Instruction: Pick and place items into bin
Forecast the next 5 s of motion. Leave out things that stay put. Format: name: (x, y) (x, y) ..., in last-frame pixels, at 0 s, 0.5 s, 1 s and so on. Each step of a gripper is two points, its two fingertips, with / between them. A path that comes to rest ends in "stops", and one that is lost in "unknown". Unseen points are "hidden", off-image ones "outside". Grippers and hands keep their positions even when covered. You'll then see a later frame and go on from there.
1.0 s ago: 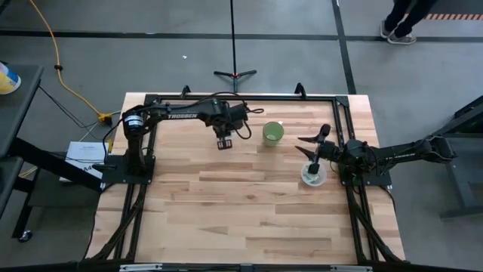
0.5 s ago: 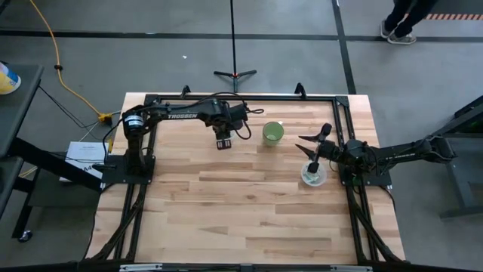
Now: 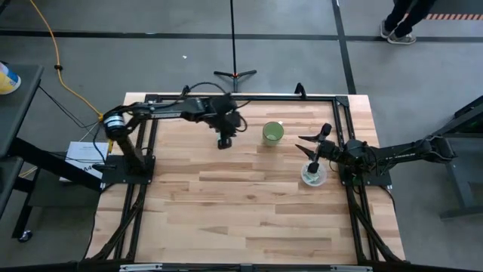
robot's left gripper: (236, 132)/(236, 137) (216, 143)/(216, 145) (198, 147)/(199, 149) (194, 150)/(194, 153) (194, 152)/(195, 155) (195, 155)/(195, 156) (195, 155)/(195, 157) stops
robot's right gripper: (295, 144)/(298, 137) (296, 142)/(299, 136) (295, 147)/(297, 140) (298, 151)/(299, 144) (303, 153)/(304, 146) stops

